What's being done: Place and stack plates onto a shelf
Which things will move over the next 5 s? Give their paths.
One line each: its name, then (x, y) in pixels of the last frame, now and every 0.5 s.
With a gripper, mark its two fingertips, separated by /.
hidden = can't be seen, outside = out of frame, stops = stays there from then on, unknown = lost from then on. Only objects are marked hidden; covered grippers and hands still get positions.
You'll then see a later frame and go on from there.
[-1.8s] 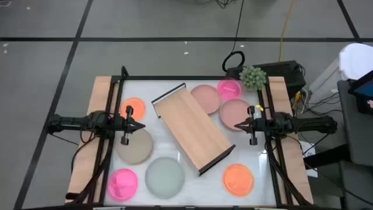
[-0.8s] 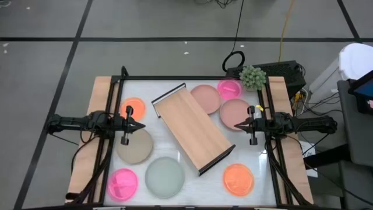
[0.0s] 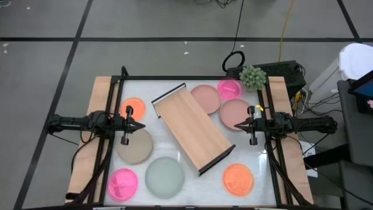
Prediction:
robot's left gripper: (145, 127)/(145, 127) (145, 127)/(145, 127) (145, 127)/(145, 127) (145, 127)/(145, 127) (145, 127)/(145, 127) (145, 127)/(145, 127) (145, 127)/(145, 127) (138, 117)/(138, 117) (140, 112)/(140, 112) (155, 114)/(155, 114) (163, 129)/(163, 129)
robot's right gripper: (233, 127)/(233, 127) (233, 127)/(233, 127) (233, 127)/(233, 127) (235, 125)/(235, 125) (237, 118)/(237, 118) (234, 110)/(234, 110) (231, 110)/(231, 110) (229, 115)/(229, 115) (228, 119)/(228, 119) (229, 121)/(229, 121) (232, 123)/(232, 123)

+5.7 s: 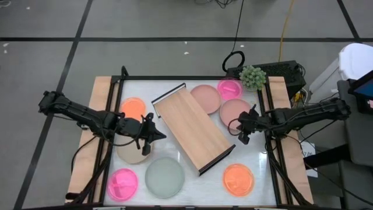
dusty pink plate: (236, 114) (236, 114) (236, 114) (237, 114) (237, 115) (241, 114) (243, 109) (240, 102) (235, 95) (230, 94) (214, 98)
robot's right gripper: (236, 128)/(236, 128) (235, 132)/(236, 127) (235, 133)/(237, 128) (236, 133)/(237, 128) (237, 130)/(237, 129) (237, 129)/(237, 129) (239, 123)/(239, 123) (236, 117)/(236, 117) (231, 112)/(231, 112) (228, 113)/(228, 113) (218, 117)/(218, 117)

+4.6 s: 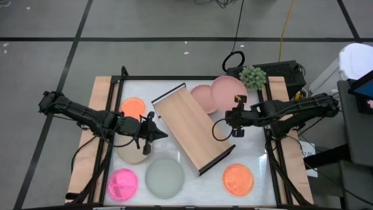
dusty pink plate: (229, 94) (210, 99) (197, 102) (185, 107) (182, 111) (179, 110) (178, 108) stops
robot's left gripper: (168, 136)/(168, 136) (168, 136)/(168, 136) (168, 136)/(168, 136) (168, 136)/(168, 136) (168, 136)/(168, 136) (169, 136)/(169, 136) (169, 136)/(168, 136) (170, 137)/(170, 138) (160, 165)/(160, 166) (152, 178)/(151, 179) (143, 183)/(143, 184)
robot's right gripper: (228, 114)/(228, 114) (214, 118)/(214, 118) (201, 119)/(201, 119) (193, 123)/(193, 123) (191, 128)/(191, 128) (189, 126)/(188, 125) (189, 125)/(188, 122) (202, 136)/(201, 133) (224, 162)/(223, 159) (228, 165)/(227, 163) (228, 166)/(227, 163)

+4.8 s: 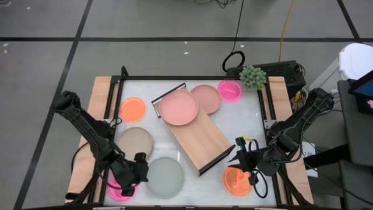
neon pink divided plate: (122, 184) (122, 184) (122, 184) (122, 184) (122, 185) (122, 185) (123, 186) (126, 188) (136, 190) (163, 176) (182, 155)
robot's left gripper: (148, 181)/(148, 182) (140, 182)/(140, 183) (138, 179)/(136, 182) (137, 178)/(135, 181) (137, 177)/(135, 179) (136, 174)/(133, 177) (136, 176)/(135, 177) (137, 177)/(136, 177) (140, 175)/(140, 175) (158, 159)/(158, 159) (171, 142)/(171, 142)

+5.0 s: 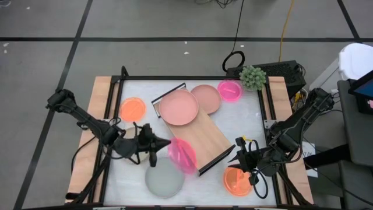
neon pink divided plate: (182, 155) (191, 140) (198, 139) (201, 140) (200, 139) (202, 140) (202, 144) stops
robot's left gripper: (171, 142)/(171, 142) (179, 128)/(179, 128) (185, 130)/(185, 130) (188, 131)/(188, 131) (187, 131)/(187, 131) (188, 132)/(188, 133) (190, 134)/(190, 135) (188, 144)/(188, 146) (187, 156)/(187, 158) (188, 152)/(188, 153) (188, 154)/(188, 155)

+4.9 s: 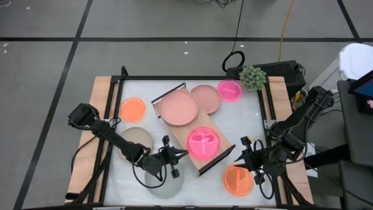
dusty pink plate: (205, 99) (205, 99) (205, 99) (205, 99) (205, 99) (205, 99) (205, 99) (205, 99) (206, 100) (207, 97) (212, 90)
robot's left gripper: (188, 152)/(189, 153) (181, 166)/(181, 167) (175, 173)/(175, 175) (174, 174)/(174, 175) (177, 169)/(177, 170) (177, 167)/(178, 169) (178, 166)/(178, 168) (179, 163)/(179, 164) stops
robot's right gripper: (234, 165)/(233, 163) (232, 160)/(231, 157) (232, 143)/(232, 140) (233, 117)/(233, 114) (228, 109)/(228, 107) (224, 105)/(225, 101) (222, 110)/(221, 105) (220, 110)/(219, 104) (218, 111)/(217, 106) (216, 108)/(216, 108) (217, 104)/(217, 103)

